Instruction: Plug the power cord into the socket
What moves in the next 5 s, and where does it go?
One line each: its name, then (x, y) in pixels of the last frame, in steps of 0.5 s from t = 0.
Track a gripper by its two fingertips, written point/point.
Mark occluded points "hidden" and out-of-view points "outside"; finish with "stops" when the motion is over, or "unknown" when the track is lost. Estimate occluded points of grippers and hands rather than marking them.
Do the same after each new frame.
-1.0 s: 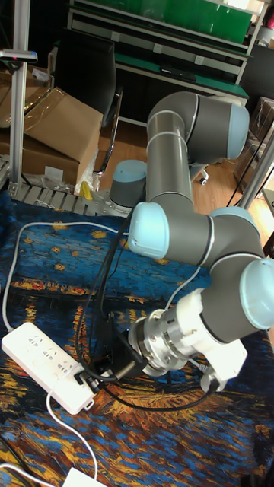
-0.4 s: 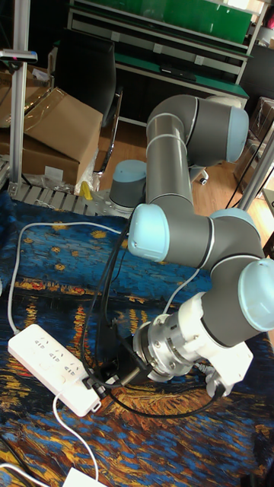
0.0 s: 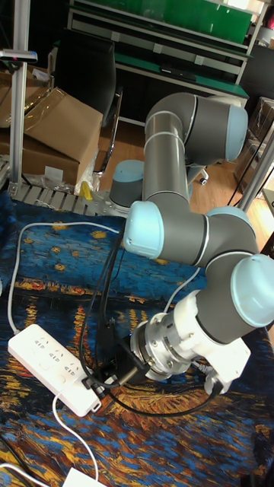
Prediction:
white power strip: (54, 370) (60, 372) (65, 374) stops
white plug with thin cord: (85, 377) (90, 380) (96, 383) stops
black robot gripper: (84, 381)/(86, 385) (85, 387)/(88, 391) (86, 393)/(89, 397) (88, 395)/(91, 397) (90, 395)/(93, 396) (92, 395)/(95, 395) (87, 384)/(91, 384) (81, 370)/(85, 370) (76, 359)/(80, 359) (74, 351)/(78, 352) (72, 343)/(75, 344)

